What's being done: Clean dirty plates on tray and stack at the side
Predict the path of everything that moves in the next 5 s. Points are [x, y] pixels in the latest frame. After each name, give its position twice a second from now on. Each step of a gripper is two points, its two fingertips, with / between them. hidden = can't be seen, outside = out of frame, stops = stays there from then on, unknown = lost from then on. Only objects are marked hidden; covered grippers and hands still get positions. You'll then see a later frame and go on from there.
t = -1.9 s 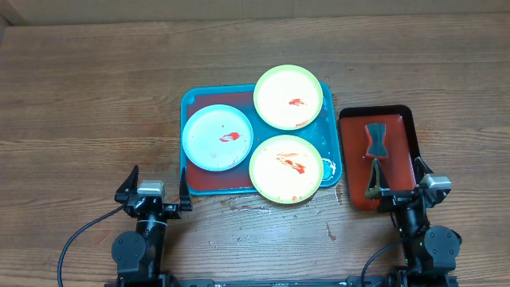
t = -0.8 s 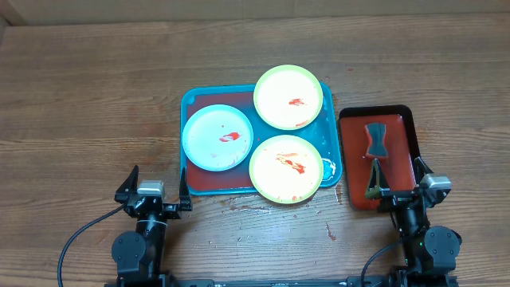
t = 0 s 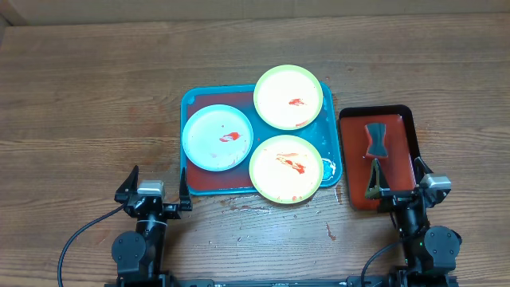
robot's left gripper: [138, 168]/[182, 169] [138, 168]/[182, 169] [138, 168]/[182, 169] [138, 168]/[182, 169] [137, 164]/[182, 166] [138, 137]/[183, 143] [163, 95]/[201, 101] [182, 121]/[208, 118] [175, 134]/[192, 127] [179, 145]/[193, 139] [190, 146]/[199, 143]
robot's right gripper: [375, 160]/[415, 159] [375, 160]/[415, 159] [375, 160]/[415, 159] [380, 156]/[421, 156] [381, 156]/[419, 159] [384, 120]/[425, 129] [377, 115]/[416, 128] [384, 127]/[419, 143] [380, 132]/[412, 147] stops

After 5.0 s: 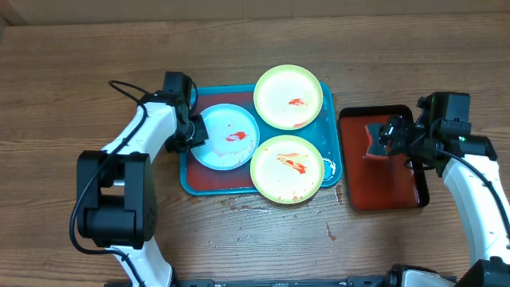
light blue plate: [225, 136] [228, 130] [230, 131] [232, 133] stops
pink and dark green sponge: [376, 140] [376, 140] [376, 141] [375, 142] [382, 122] [350, 95] [287, 87] [271, 108] [257, 127] [246, 126] [243, 135]
robot's left gripper: [190, 146]/[199, 143] [193, 136]/[196, 136] [195, 135]/[195, 135] [200, 143]/[200, 143] stops
robot's right gripper: [381, 131]/[413, 146] [378, 137]/[409, 149] [378, 136]/[393, 141] [375, 143]/[379, 144] [380, 144]/[380, 144] [359, 82]/[359, 82] [270, 96]/[270, 96] [262, 119]/[262, 119] [257, 127]/[257, 127] [244, 127]/[244, 127] [242, 140]/[242, 140]

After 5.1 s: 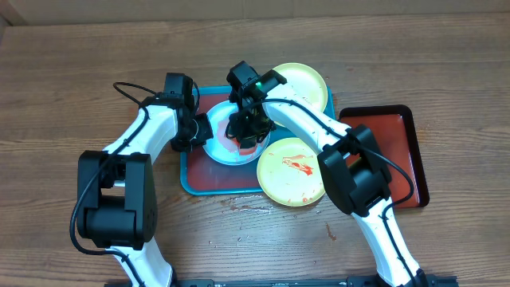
pink and dark green sponge: [243, 138] [237, 135] [239, 130] [249, 113] [226, 141] [251, 126] [233, 125] [227, 130] [240, 117] [259, 89] [269, 79]
robot's right gripper: [246, 138]/[246, 138] [236, 128]/[236, 128] [243, 143]/[243, 143] [249, 112]/[249, 112] [225, 142]/[225, 142] [252, 125]/[252, 125] [229, 120]/[229, 120] [220, 137]/[220, 137] [229, 120]/[229, 120] [265, 91]/[265, 91] [272, 80]/[272, 80]

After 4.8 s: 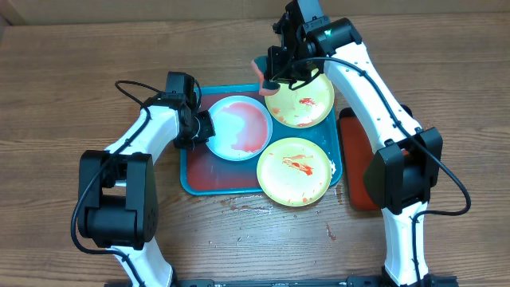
light blue plate: [238, 128] [240, 128] [233, 126] [215, 111] [200, 94] [186, 78] [199, 98] [210, 120] [166, 112] [116, 125] [120, 132]
pink and dark green sponge: [265, 77] [275, 83] [277, 84] [279, 84] [280, 84] [282, 83] stops
robot's left gripper: [205, 137]/[206, 137] [206, 132]/[207, 132] [200, 134]/[200, 134] [177, 101]/[177, 101] [176, 86]/[176, 86] [166, 82]/[166, 82] [168, 84]/[169, 84] [178, 112]/[178, 112] [131, 123]/[131, 123] [85, 148]/[85, 148] [101, 166]/[104, 162]
robot's right gripper: [268, 77]/[268, 77] [278, 84]/[278, 84] [279, 85]/[279, 85] [280, 84]/[280, 84] [283, 83]/[283, 83] stops

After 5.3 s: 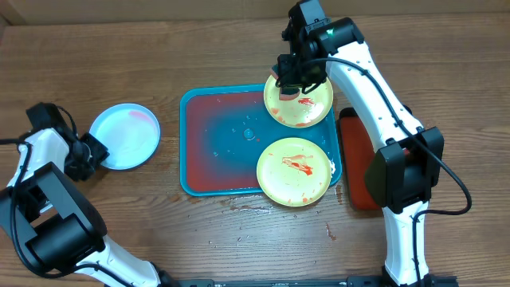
yellow plate with small red stain: [298, 96] [298, 96] [298, 96] [298, 96] [298, 96] [298, 96] [298, 96] [297, 103] [277, 112] [245, 113] [243, 116]
yellow plate with large red stain: [294, 171] [294, 171] [294, 171] [294, 171] [294, 171] [294, 171] [294, 171] [293, 176] [292, 182] stops
pink and dark green sponge: [286, 82] [303, 77] [318, 73] [320, 73] [320, 74] [320, 74] [320, 74] [320, 74] [318, 74] [314, 74] [310, 74]
robot's left gripper: [95, 171]/[105, 160] [107, 117]/[122, 108] [202, 85]/[218, 82] [243, 88]/[260, 86] [252, 87]/[268, 87] [258, 91]/[273, 92] [259, 97]/[271, 98] [264, 101]/[270, 101] [252, 104]/[252, 104] [209, 114]/[209, 114] [207, 116]/[207, 116]
robot's right gripper: [288, 82]/[288, 82] [306, 76]/[306, 76] [322, 72]/[322, 72] [322, 74]/[322, 74] [322, 74]/[322, 74] [322, 74]/[322, 74] [322, 74]/[322, 74] [322, 75]/[322, 75] [321, 75]/[321, 75] [311, 72]/[311, 72] [307, 74]/[307, 74]

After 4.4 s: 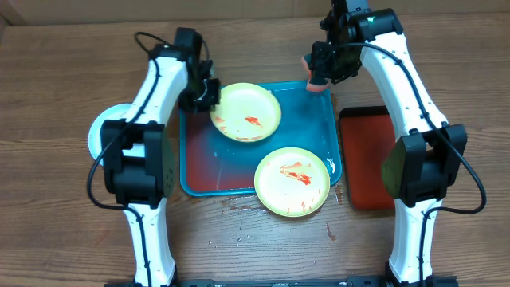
yellow plate with small red stain: [245, 112] [243, 116] [241, 119] [240, 121] [240, 121] [242, 122] [244, 120] [245, 119] [245, 119] [247, 118] [249, 116]
pink and dark green sponge: [315, 73] [311, 74] [308, 75] [306, 75] [304, 77] [292, 82] [266, 100] [261, 116] [253, 121] stops
robot's left gripper: [212, 111]/[212, 111] [207, 114]/[208, 114] [207, 121]/[207, 121] [204, 127]/[211, 126] [204, 128]/[213, 127] [211, 127]/[211, 127] [213, 124]/[213, 124] [214, 123]/[214, 123] stops
robot's right gripper: [315, 73]/[315, 73] [307, 74]/[307, 74] [307, 74]/[307, 74] [307, 74]/[307, 74] [307, 76]/[307, 76] [287, 81]/[287, 81] [261, 99]/[261, 99] [263, 117]/[263, 117] [244, 122]/[244, 122] [258, 120]/[258, 120] [250, 114]/[250, 114]

